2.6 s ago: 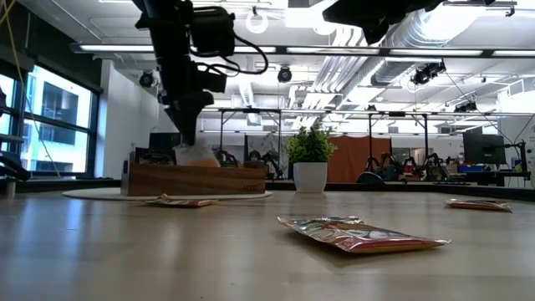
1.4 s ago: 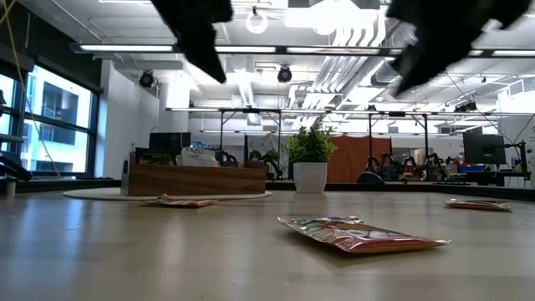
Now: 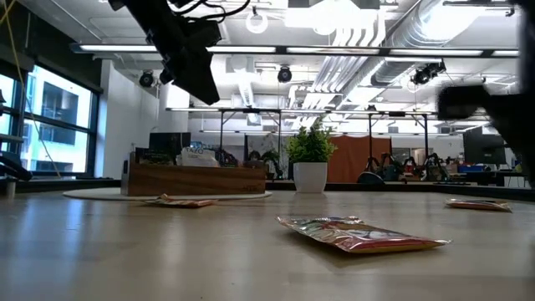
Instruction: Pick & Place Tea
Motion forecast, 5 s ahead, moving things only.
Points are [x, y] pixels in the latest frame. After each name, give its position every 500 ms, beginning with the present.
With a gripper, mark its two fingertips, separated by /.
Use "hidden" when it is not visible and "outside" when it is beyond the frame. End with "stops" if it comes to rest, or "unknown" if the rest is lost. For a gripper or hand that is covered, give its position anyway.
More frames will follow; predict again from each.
white and orange tea packet: hidden hidden hidden [387, 204] [382, 203] [368, 202] [319, 176] [237, 134] [199, 133] [197, 157] [197, 163]
robot's left gripper: [212, 102]/[217, 100] [212, 102]/[217, 100] [212, 102]/[217, 99] [213, 102]/[217, 99] [214, 102]/[218, 97] [214, 102]/[218, 97] [213, 102]/[218, 98] [213, 97]/[218, 92] [218, 76]/[223, 73] [209, 80]/[215, 78] [209, 80]/[215, 79]
robot's right gripper: outside outside outside/[533, 229] [370, 166]/[366, 166] [339, 166]/[329, 160] [358, 220]/[341, 212] [340, 214]/[339, 213] [236, 84]/[237, 83] [194, 123]/[194, 123] [190, 151]/[190, 150] [188, 156]/[191, 145]

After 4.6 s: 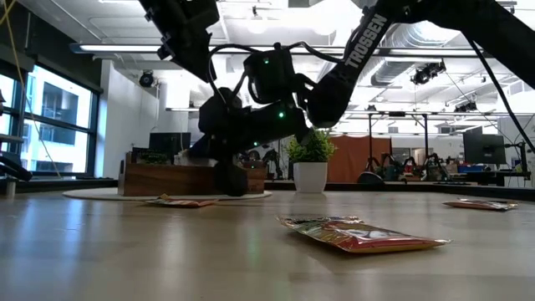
red foil tea packet: [480, 205] [480, 205] [480, 205] [480, 205] [479, 205] [471, 204] [376, 146] [271, 118] [239, 140] [240, 167] [240, 173]
robot's left gripper: [209, 80]/[215, 78] [209, 80]/[214, 79] [205, 79]/[209, 76] [197, 85]/[201, 82] [199, 86]/[203, 83] [199, 86]/[203, 83] [199, 86]/[203, 82] [205, 82]/[209, 78] stops
robot's right gripper: [188, 152]/[189, 150] [190, 157]/[193, 144] [217, 93]/[218, 85] [347, 91]/[345, 92] [482, 178]/[483, 175] [489, 216]/[493, 213] [429, 186]/[430, 185] [277, 93]/[277, 93] [242, 147]/[242, 147] [240, 154]/[239, 149] [214, 160]/[212, 152]

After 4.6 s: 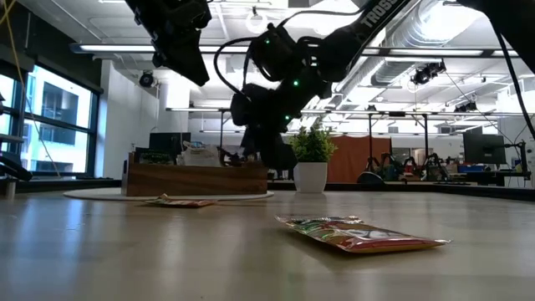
red and gold tea packet: [359, 234] [359, 234] [359, 234] [358, 234] [356, 233] [336, 217] [287, 175] [258, 162] [240, 157] stops
robot's left gripper: [203, 83]/[207, 80] [202, 83]/[204, 77] [148, 135]/[153, 122] [150, 133]/[153, 120] [155, 141]/[158, 130] [158, 140]/[162, 130] stops
robot's right gripper: [242, 153]/[240, 147] [217, 164]/[215, 157] [277, 202]/[274, 200] [310, 171]/[303, 170] [353, 208]/[319, 207] [367, 262]/[350, 257] [292, 160]/[291, 159] [255, 125]/[255, 125] [248, 141]/[248, 141] [250, 141]/[250, 141] [249, 139]/[248, 136]

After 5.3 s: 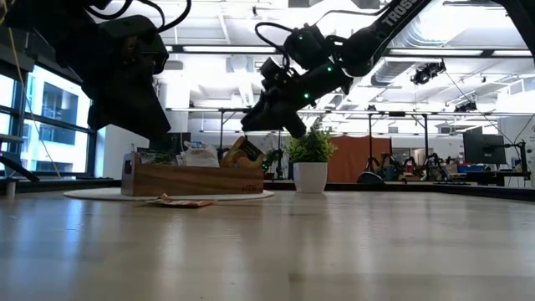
red and gold tea packet: [242, 157] [242, 157] [242, 156] [243, 138] [243, 159] [244, 160] [247, 154] [239, 166] [237, 165] [237, 165] hidden
robot's left gripper: [161, 139]/[166, 130] [161, 139]/[166, 130] [161, 139]/[167, 130] [157, 142]/[162, 134] [157, 143]/[162, 134] [157, 142]/[162, 134] [157, 143]/[162, 135] [156, 144]/[161, 136] [156, 144]/[161, 136] [147, 151]/[156, 141] [133, 203]/[145, 197]
robot's right gripper: [241, 128]/[240, 122] [249, 142]/[249, 140] [247, 159]/[247, 158] [249, 141]/[249, 141] [253, 148]/[253, 148] [252, 152]/[252, 152] [252, 148]/[252, 148] [248, 149]/[245, 147] [236, 130]/[234, 126] [275, 57]/[274, 57] [233, 121]/[233, 121]

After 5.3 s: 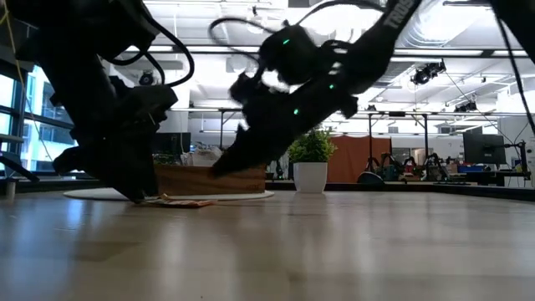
red and gold tea packet: [181, 201] [174, 201] [211, 146] [221, 150] [232, 153] [240, 157] [239, 156] [237, 158] [236, 162] [235, 164] [234, 166]
robot's left gripper: [141, 200]/[153, 194] [146, 201]/[151, 198] [191, 147]/[191, 147] [225, 122]/[225, 122] [229, 143]/[229, 143] [227, 146]/[227, 146] [229, 145]/[229, 145] [224, 139]/[224, 139] [226, 150]/[229, 153] [239, 129]/[245, 133] [219, 126]/[224, 129]
robot's right gripper: [210, 169]/[210, 169] [204, 205]/[204, 205] [255, 148]/[255, 148] [345, 88]/[345, 88] [365, 58]/[365, 58] [365, 57]/[365, 57] [366, 51]/[366, 51] [366, 50]/[366, 51] [366, 48]/[366, 49] [366, 48]/[366, 48] [374, 60]/[373, 61]

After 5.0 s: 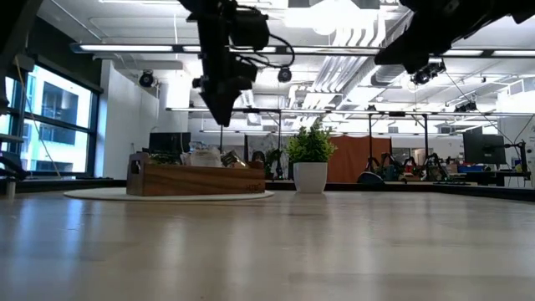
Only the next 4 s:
robot's left gripper: [219, 126]/[224, 129] [223, 147]/[230, 148] [223, 155]/[230, 155] [232, 155]/[233, 155] [233, 141]/[234, 141] [231, 150]/[232, 150] [240, 144]/[246, 144] [216, 68]/[219, 65] [176, 72]/[177, 67]
robot's right gripper: [374, 60]/[373, 61] [373, 73]/[373, 73] [370, 78]/[370, 78] [369, 74]/[368, 75] [368, 74]/[368, 75] [368, 73]/[367, 74] [368, 72]/[367, 73] [378, 40]/[377, 41] [422, 25]/[421, 26]

